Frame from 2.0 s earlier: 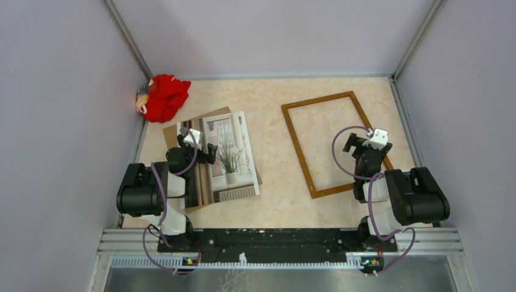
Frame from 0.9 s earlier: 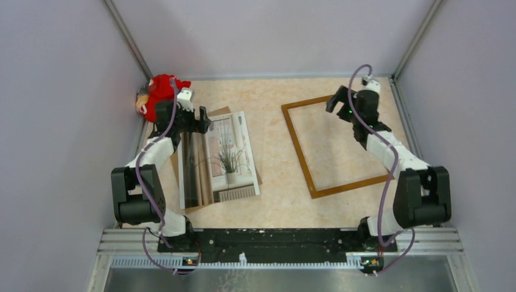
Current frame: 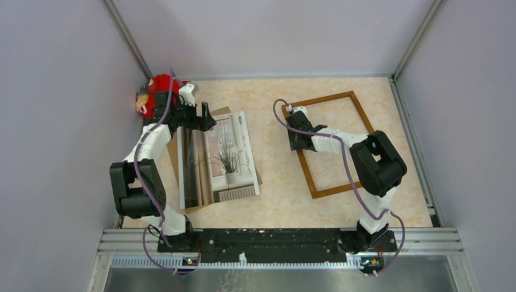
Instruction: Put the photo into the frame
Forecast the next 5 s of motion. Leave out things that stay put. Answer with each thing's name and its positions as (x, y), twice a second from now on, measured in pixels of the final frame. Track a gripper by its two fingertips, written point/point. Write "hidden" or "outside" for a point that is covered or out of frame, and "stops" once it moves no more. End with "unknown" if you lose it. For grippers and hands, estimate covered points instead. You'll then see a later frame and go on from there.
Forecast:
wooden picture frame: (335, 143) (329, 141) (303, 121) (283, 123) (274, 122) (286, 120) (299, 121) (308, 122) (306, 125) (304, 133) (301, 141)
robot's left gripper: (198, 119)/(215, 122) (205, 118)/(221, 123) (214, 120)/(229, 125) (225, 118)/(240, 125) (228, 111)/(244, 117) (246, 90)/(262, 98) (252, 90)/(269, 98) (252, 98)/(268, 106) (250, 106)/(266, 114) (245, 114)/(260, 125) (239, 130)/(253, 143)
robot's right gripper: (295, 145)/(303, 143) (296, 146)/(298, 146) (266, 102)/(269, 102) (258, 98)/(260, 100) (257, 94)/(258, 96) (276, 88)/(284, 104) (290, 90)/(305, 100) (307, 103)/(325, 107) (329, 113)/(334, 114) (330, 130)/(336, 130) (338, 148)/(343, 147)

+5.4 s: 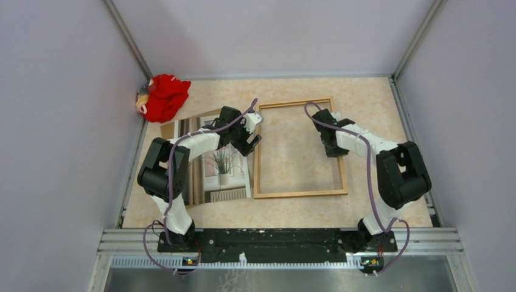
wooden picture frame: (299, 148) (300, 150) (308, 150) stops
robot's left gripper: (241, 135)/(253, 150) (242, 135)/(255, 149) (249, 137)/(260, 152) (240, 119)/(254, 133) (162, 119)/(182, 127) (155, 146)/(175, 154) (159, 146)/(178, 154) (160, 144)/(178, 152) (160, 144)/(178, 152) (161, 144)/(179, 152) (164, 147)/(182, 155)
robot's right gripper: (338, 155)/(343, 154) (336, 158)/(348, 157) (331, 145)/(351, 147) (309, 131)/(330, 136) (239, 142)/(257, 143) (239, 149)/(258, 151) (237, 146)/(255, 150) (234, 143)/(250, 150) (227, 130)/(238, 138) (233, 135)/(237, 137) (236, 134)/(236, 134)

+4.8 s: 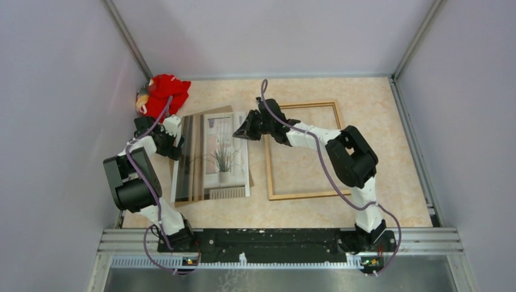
wooden picture frame: (310, 150) (310, 150) (310, 150) (307, 151) (301, 156) (299, 164) (297, 161) stops
clear pane: (210, 156) (242, 150) (307, 144) (317, 147) (317, 149) (315, 156) (314, 154) (313, 152) (305, 151) (294, 151) (293, 156)
photo of a potted plant: (211, 156) (211, 156) (211, 156) (211, 156) (210, 156) (200, 153) stops
brown backing board: (206, 155) (206, 155) (206, 155) (206, 155) (204, 154) (193, 150) stops
robot's left gripper: (163, 147)/(181, 154) (173, 121)/(190, 130) (252, 126)/(265, 137) (264, 139)/(274, 147) (264, 138)/(267, 140) (262, 142)/(266, 145) (259, 140)/(262, 141) (256, 145)/(260, 145) (254, 149)/(265, 150) (229, 127)/(239, 128) (243, 145)/(250, 147)
robot's right gripper: (234, 135)/(234, 135) (270, 108)/(271, 108) (338, 107)/(338, 107) (344, 112)/(344, 112) (339, 116)/(340, 116) (336, 122)/(336, 122) (338, 120)/(338, 120) (337, 117)/(337, 117) (333, 113)/(333, 113) (309, 112)/(309, 112) (314, 143)/(314, 143)

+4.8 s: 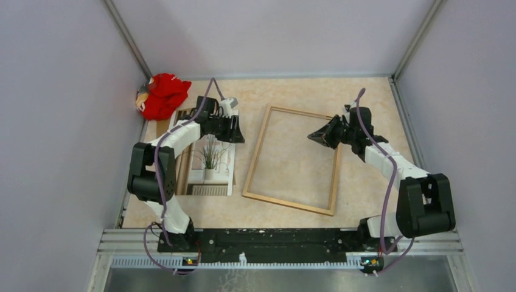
robot's left gripper: (237, 139)/(245, 141) (246, 146)/(252, 149) (245, 147)/(251, 149) (248, 151)/(254, 153) (249, 149)/(254, 152) (250, 148)/(255, 150) (254, 150)/(256, 151) stops
robot's right gripper: (310, 135)/(310, 135) (318, 145)/(318, 146) (323, 147)/(323, 147) (321, 150)/(321, 150) (322, 152)/(322, 152) (322, 151)/(323, 151) (321, 144)/(321, 144) (319, 140)/(319, 140) (317, 137)/(317, 137) (318, 136)/(318, 136) (312, 132)/(312, 132)

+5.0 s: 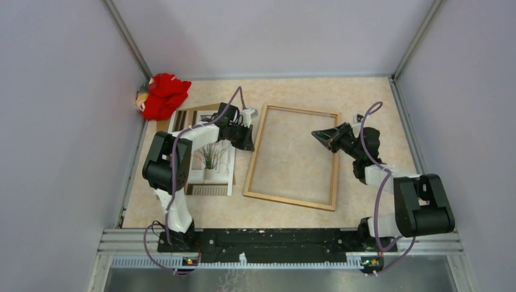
robot's right gripper: (313, 132)/(313, 132) (312, 131)/(312, 131) (316, 142)/(319, 145) (318, 146)/(323, 149) (323, 148)/(324, 148) (324, 147)/(325, 148) (322, 146)/(323, 146) (316, 138)/(316, 138) (312, 135)/(312, 135) stops

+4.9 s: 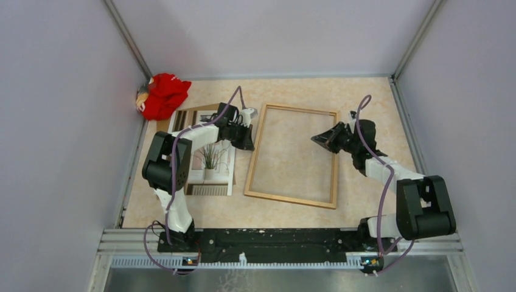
robot's right gripper: (312, 138)/(312, 138) (306, 127)/(306, 127) (309, 128)/(310, 129) (311, 132)/(313, 134) (311, 137)/(323, 147) (313, 137)/(328, 147) (320, 138)/(339, 147) (322, 140)/(341, 149) (320, 145)/(338, 154) stops

